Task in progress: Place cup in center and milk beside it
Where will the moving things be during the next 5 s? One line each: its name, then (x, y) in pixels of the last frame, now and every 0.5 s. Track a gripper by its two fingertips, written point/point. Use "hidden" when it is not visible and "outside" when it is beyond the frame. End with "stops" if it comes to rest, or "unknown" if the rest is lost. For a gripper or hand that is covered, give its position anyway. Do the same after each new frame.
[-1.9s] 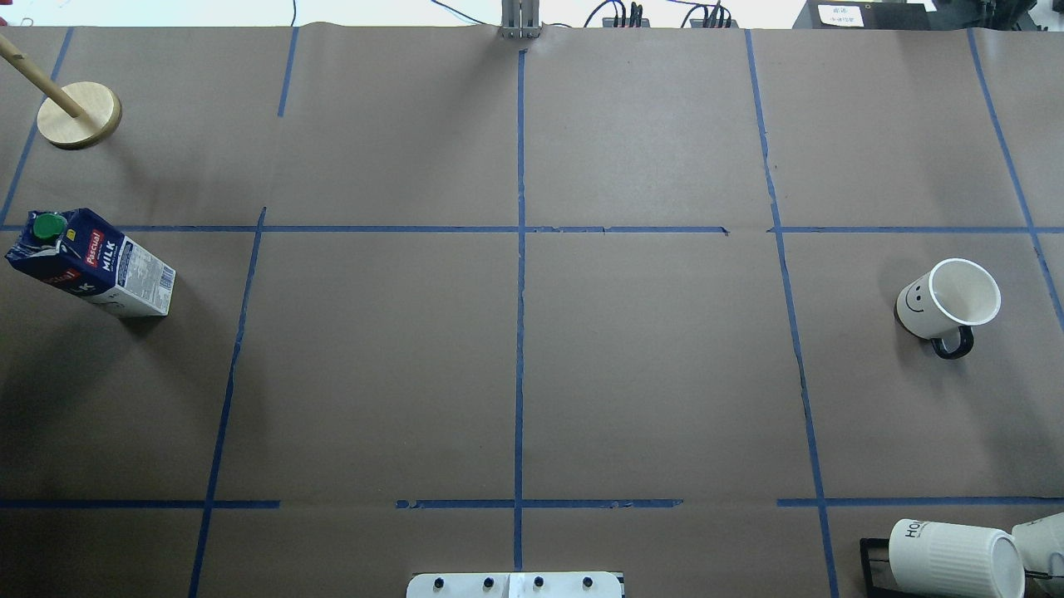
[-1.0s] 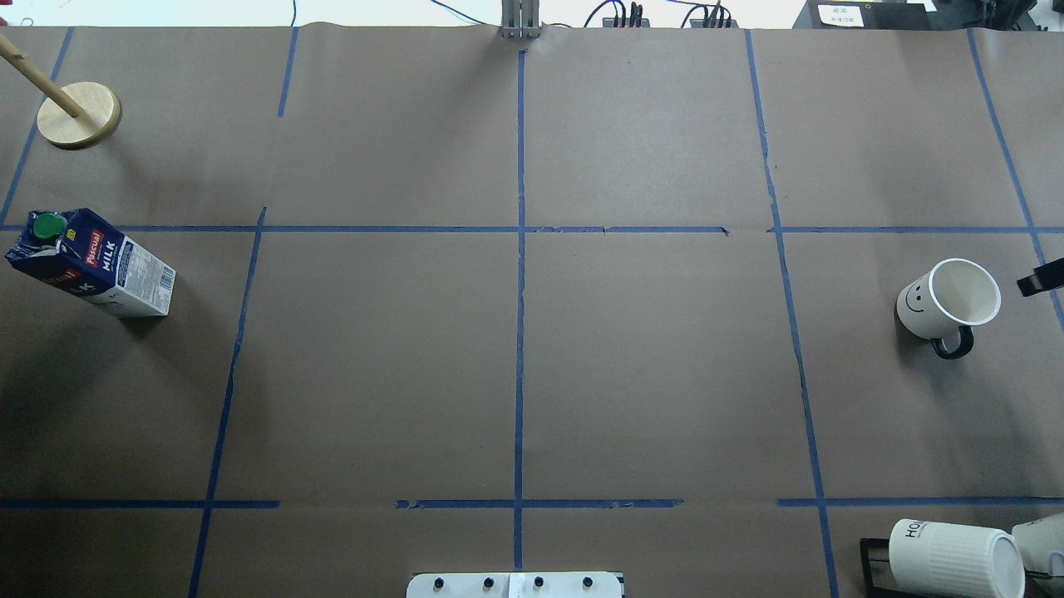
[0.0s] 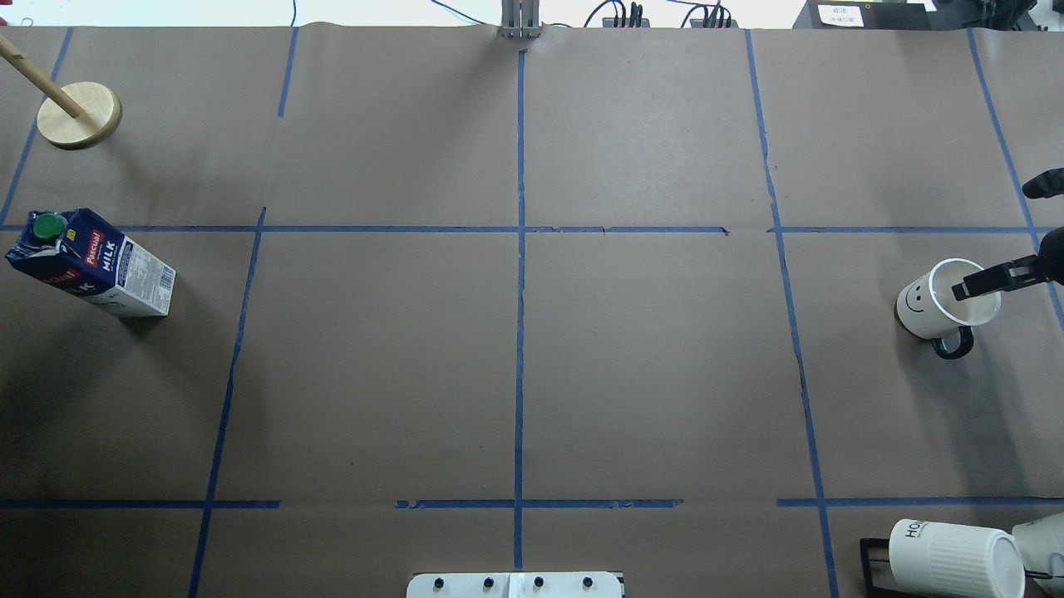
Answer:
white mug with black handle: (948, 302) (941, 300) (896, 284) (733, 260) (574, 248) (552, 262) (540, 269) stops
robot's left gripper: outside outside outside outside outside outside outside outside outside outside outside/(33, 178)
robot's right gripper: (945, 299)/(990, 288) (952, 303)/(962, 301) (895, 270)/(898, 269) (728, 249)/(732, 249) (586, 256)/(590, 257) (558, 274)/(563, 274) (540, 255)/(584, 262) (619, 202)/(688, 202) (828, 177)/(893, 160) (1044, 199)/outside outside

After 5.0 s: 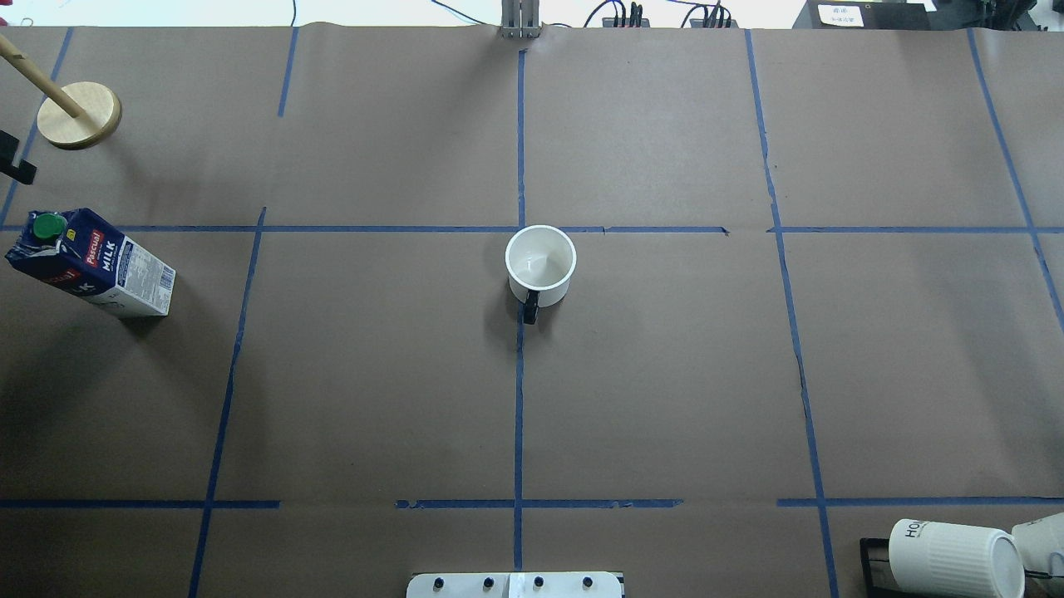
blue and white milk carton: (95, 264) (95, 264) (95, 264) (95, 264) (135, 231) (278, 232) (421, 242) (467, 259) (476, 261) stops
robot's left gripper: outside/(29, 177) outside/(71, 209) (24, 236)/(93, 238) (42, 243)/(103, 245) (98, 213)/(128, 214) (242, 199)/(273, 197) (413, 219)/(444, 216) (451, 241)/(481, 240) (441, 236)/(492, 234) (365, 173)/(439, 175) (129, 130)/(200, 141)

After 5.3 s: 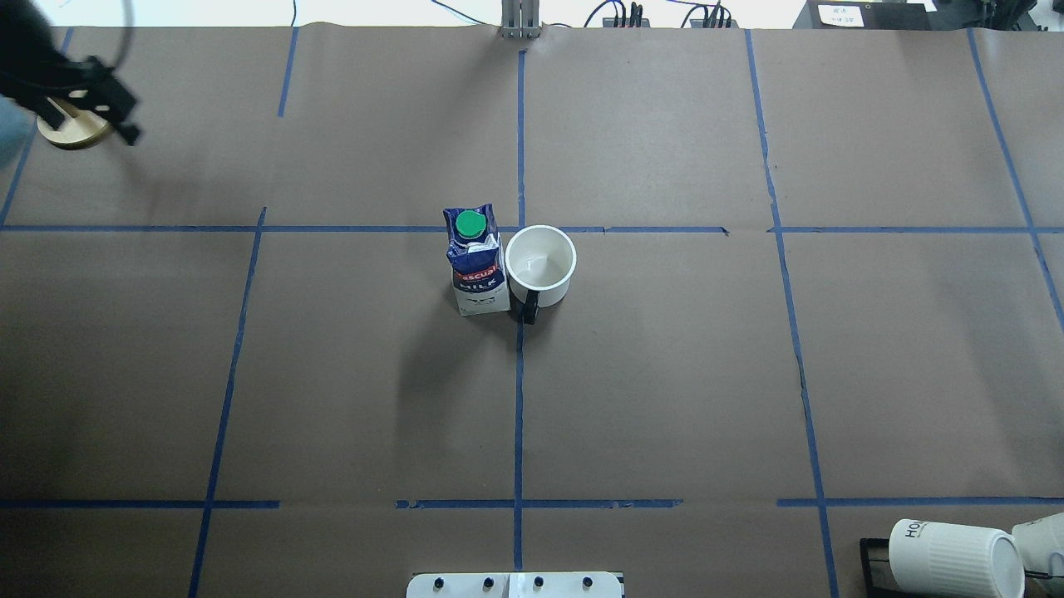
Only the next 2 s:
robot's left gripper: outside/(60, 146) outside outside outside outside

